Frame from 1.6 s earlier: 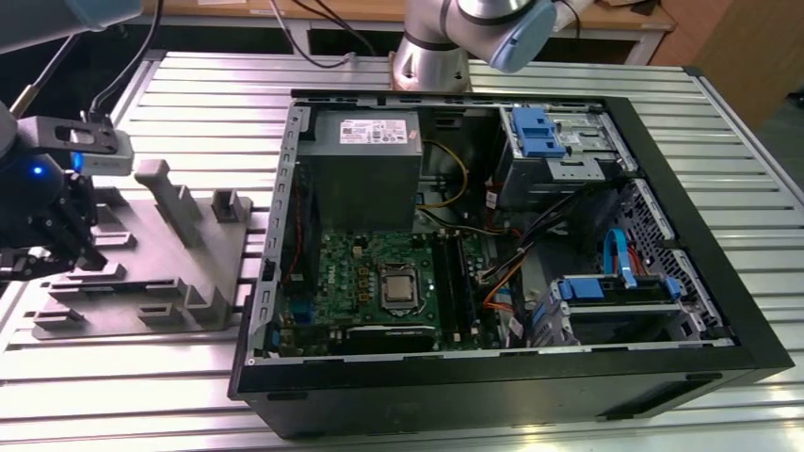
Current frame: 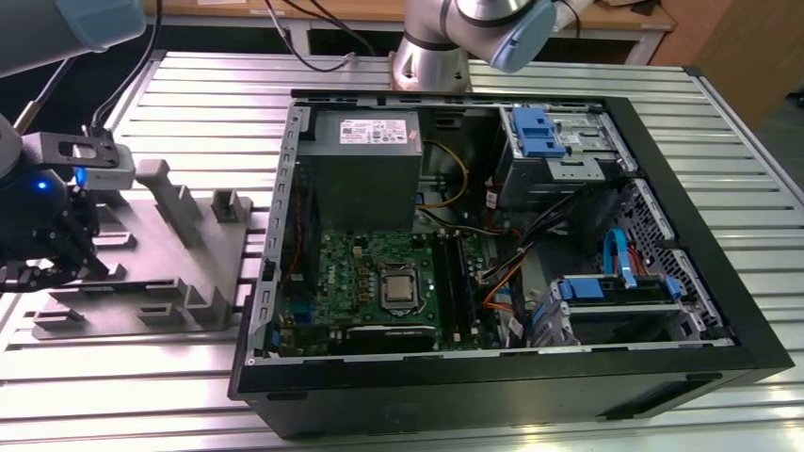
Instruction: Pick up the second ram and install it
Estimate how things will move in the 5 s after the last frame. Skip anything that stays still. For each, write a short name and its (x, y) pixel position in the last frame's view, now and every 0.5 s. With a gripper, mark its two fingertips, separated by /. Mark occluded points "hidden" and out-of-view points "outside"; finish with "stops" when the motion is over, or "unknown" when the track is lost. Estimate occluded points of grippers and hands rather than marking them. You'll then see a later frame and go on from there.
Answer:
gripper: (103, 282)/(103, 282) (103, 282)/(103, 282) (105, 277)/(100, 287) (108, 272)/(98, 293) (107, 273)/(100, 294) (110, 276)/(103, 297) (112, 279)/(104, 300) (116, 282)/(109, 302) stops

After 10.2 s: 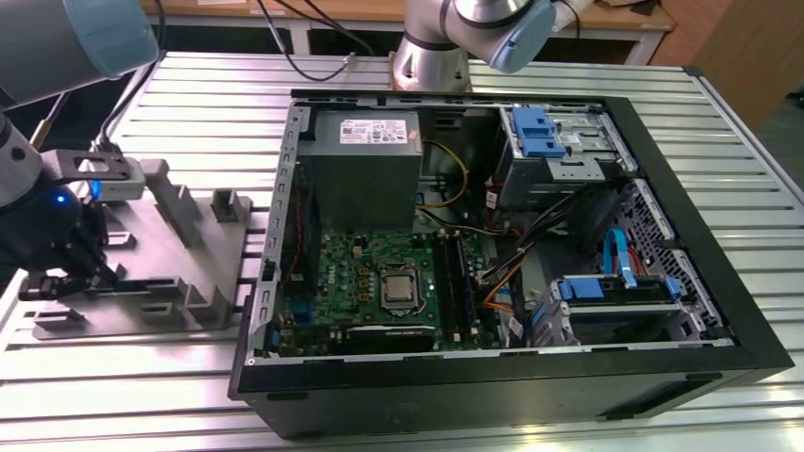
RAM stick: (113, 288) (112, 287) (111, 286) (110, 285) (106, 281) (102, 276) (97, 270) (91, 264) (87, 258) (83, 254) (79, 249)
gripper: (113, 288)/(112, 289) (112, 287)/(112, 288) (112, 287)/(112, 288) (112, 287)/(112, 288) (107, 283)/(107, 284) (102, 278)/(102, 279) (95, 272)/(95, 273) (89, 266)/(88, 267) (82, 260)/(82, 261) (78, 256)/(78, 257) (75, 252)/(74, 253)

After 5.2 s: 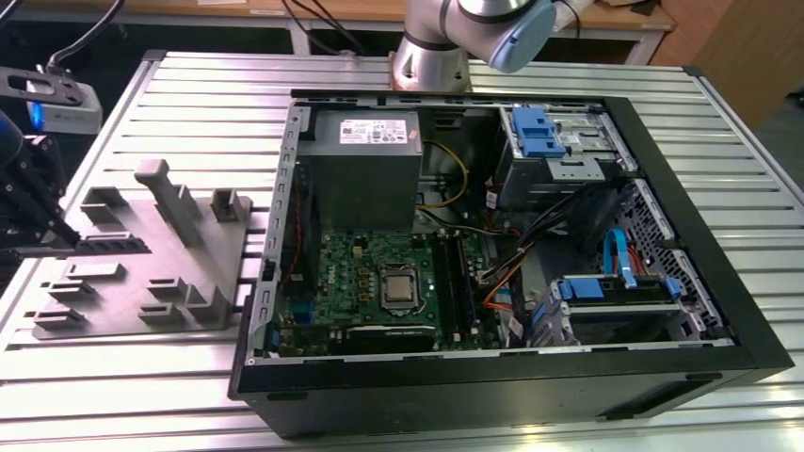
RAM stick: (78, 247) (74, 243) (69, 238) (65, 233) (60, 228) (56, 222) (51, 217) (45, 210) (37, 203) (30, 196) (25, 190)
gripper: (73, 250)/(73, 252) (69, 246)/(68, 247) (64, 241)/(63, 242) (59, 236)/(58, 237) (54, 231)/(53, 232) (49, 226)/(48, 227) (43, 221)/(42, 222) (36, 214)/(35, 215) (27, 206)/(26, 207) (20, 199)/(19, 200) (14, 193)/(13, 195)

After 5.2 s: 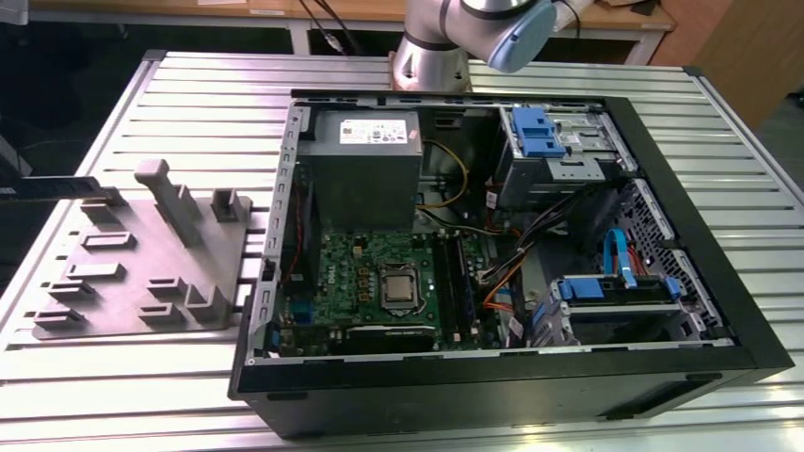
RAM stick: (23, 188) (17, 184) (17, 180) (24, 179) (32, 178) (40, 177) (59, 177) (84, 177) (110, 177) (138, 177) (166, 177)
gripper: (12, 192)/(12, 194) (8, 188)/(8, 190) (2, 183)/(1, 184) (1, 181)/outside (5, 181)/(4, 182) (24, 181)/(23, 182) (51, 181)/(50, 182) (78, 180)/(77, 182) (106, 180)/(106, 181) (134, 180)/(133, 181) (161, 180)/(161, 181)

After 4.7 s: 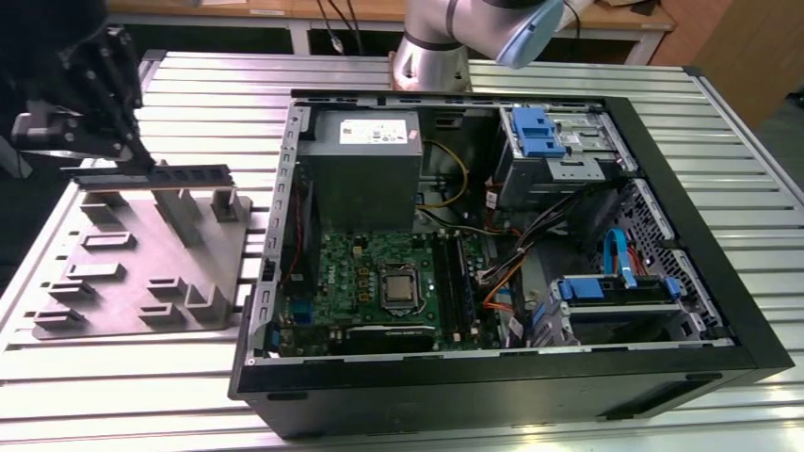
RAM stick: (149, 177) (177, 177) (204, 177) (229, 177) (256, 177) (284, 177) (309, 177) (333, 178) (357, 178) (380, 178) (397, 178)
gripper: (145, 180)/(144, 181) (172, 180)/(172, 181) (200, 180)/(199, 181) (227, 180)/(226, 181) (253, 180)/(253, 181) (280, 180)/(280, 181) (306, 180)/(305, 181) (332, 180)/(332, 181) (357, 180)/(357, 181) (381, 180)/(381, 181) (393, 180)/(393, 181)

